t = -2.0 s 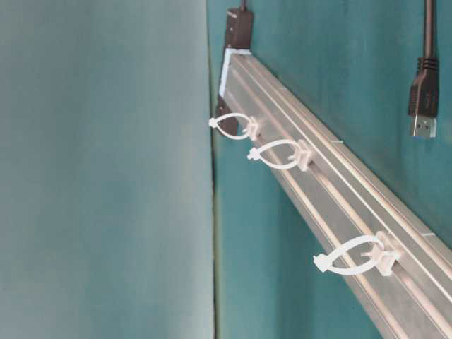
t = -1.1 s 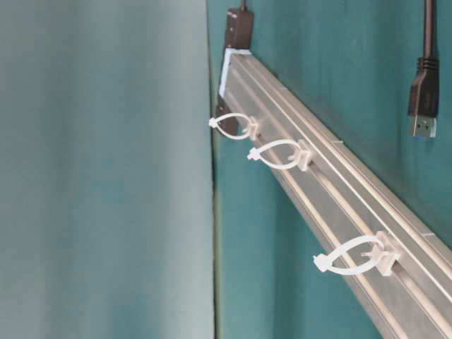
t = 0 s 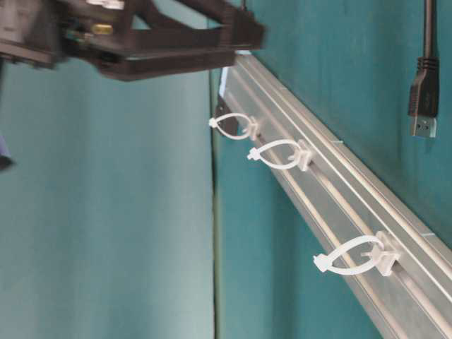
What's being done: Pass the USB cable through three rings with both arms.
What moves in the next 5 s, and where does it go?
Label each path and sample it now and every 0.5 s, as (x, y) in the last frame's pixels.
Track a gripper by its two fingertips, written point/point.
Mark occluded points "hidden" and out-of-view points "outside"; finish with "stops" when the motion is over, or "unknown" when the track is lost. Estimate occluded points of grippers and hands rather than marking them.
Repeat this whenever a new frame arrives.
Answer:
black USB cable: (426, 79) (426, 79) (426, 79) (426, 79) (426, 79) (423, 79) (288, 75) (153, 70) (106, 72) (141, 64) (172, 58)
right gripper: (263, 35)/(235, 58) (391, 20)/(337, 46) (441, 20)/(379, 44) (451, 19)/(408, 40) (449, 25)/(420, 37) (443, 28)/(434, 32) (303, 27)/(297, 32) (163, 26)/(160, 32) (113, 47)/(112, 55) (146, 51)/(143, 60) (177, 50)/(174, 58)

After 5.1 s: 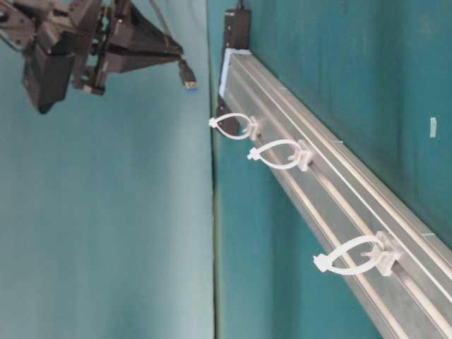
black USB cable: (177, 57) (190, 65) (202, 73) (213, 82) (217, 97) (219, 101) stops
right gripper: (182, 50)/(179, 57) (198, 63)/(195, 71) (213, 76)/(211, 84) (227, 89)/(224, 97) (233, 105)/(229, 113) (235, 111)/(231, 119) stops
left gripper: outside outside outside outside outside outside (148, 215)/(160, 238) (193, 183)/(197, 210) (250, 146)/(246, 176) (267, 133)/(263, 164) (255, 128)/(254, 157)

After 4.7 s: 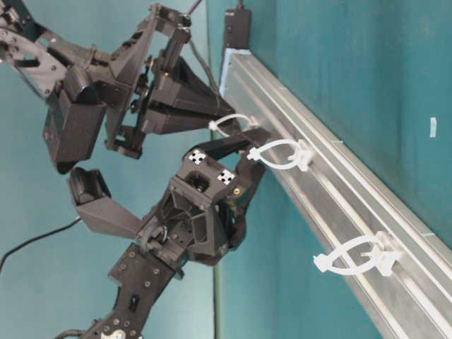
right gripper: (235, 111)/(231, 119) (236, 111)/(232, 119) (237, 111)/(233, 119) (238, 112)/(233, 121) (240, 115)/(230, 125) (244, 97)/(224, 121) (229, 87)/(199, 117) (212, 101)/(181, 128) (212, 118)/(185, 139) (219, 126)/(201, 141) (227, 134)/(217, 143)
left gripper: (267, 131)/(263, 162) (248, 126)/(248, 155) (247, 130)/(249, 149) (246, 135)/(249, 144) (246, 137)/(249, 145) (247, 134)/(249, 142) (251, 152)/(253, 160) (229, 158)/(233, 169) (213, 154)/(218, 167) stops

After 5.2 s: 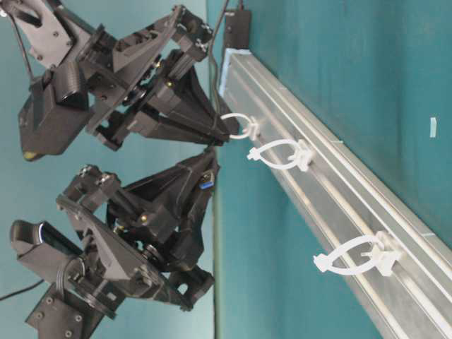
black USB cable: (215, 105) (217, 107) (224, 109) (231, 107) (236, 106) (241, 109) (240, 108) (241, 107) (246, 114) (252, 127) (254, 133)
right gripper: (230, 137)/(223, 143) (233, 139)/(227, 145) (241, 132)/(236, 139) (252, 124)/(245, 132) (258, 121)/(249, 129) (265, 122)/(257, 130) (265, 120)/(256, 129) (265, 120)/(256, 129) (273, 129)/(263, 138) (281, 141)/(271, 150) (287, 147)/(276, 156)
left gripper: (213, 150)/(218, 166) (218, 157)/(223, 171) (205, 170)/(229, 203) (185, 226)/(217, 260) (140, 260)/(178, 289) (117, 267)/(160, 294) (113, 267)/(157, 295) (112, 267)/(157, 295) (113, 267)/(157, 295) (121, 274)/(164, 301) (131, 277)/(175, 300)

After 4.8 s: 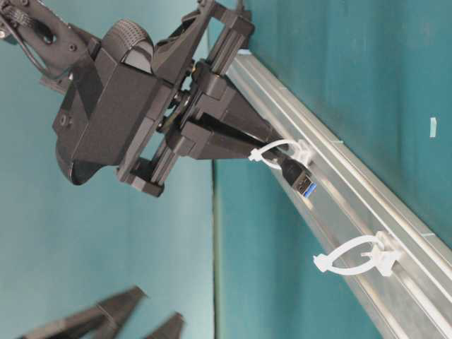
black USB cable: (254, 132) (254, 134) (254, 135) (253, 136) (253, 136) (253, 134) (254, 135) (255, 139) (256, 145) stops
right gripper: (287, 146)/(276, 155) (287, 148)/(276, 157) (287, 149)/(276, 158) (285, 151)/(274, 159) (285, 152)/(273, 160) (285, 151)/(273, 160) (280, 136)/(264, 155) (276, 127)/(248, 162) (279, 138)/(234, 186) (307, 160)/(274, 190) (292, 187)/(282, 194)
left gripper: (142, 290)/(182, 316) (116, 261)/(166, 280) (168, 216)/(205, 238) (254, 179)/(271, 209) (288, 167)/(296, 195) (295, 164)/(301, 184) (300, 168)/(304, 185) (309, 185)/(311, 200) (316, 209)/(318, 224) (311, 206)/(314, 222) (312, 209)/(315, 223)

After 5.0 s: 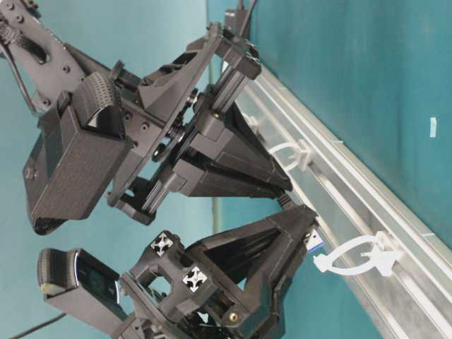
black USB cable: (256, 144) (254, 144) (263, 148) (272, 152) (280, 165) (288, 178) (298, 191) (300, 194) (302, 196) stops
right gripper: (292, 187)/(282, 194) (292, 185)/(283, 192) (304, 185)/(294, 192) (316, 185)/(305, 193) (325, 203)/(313, 212) (336, 220)/(324, 229) (353, 231)/(340, 242) (357, 237)/(342, 247) (360, 243)/(345, 252) (363, 248)/(347, 257) (361, 249)/(345, 258)
left gripper: (312, 209)/(315, 223) (285, 192)/(295, 221) outside outside outside outside outside outside outside (380, 274)/(389, 309) (385, 260)/(392, 286)

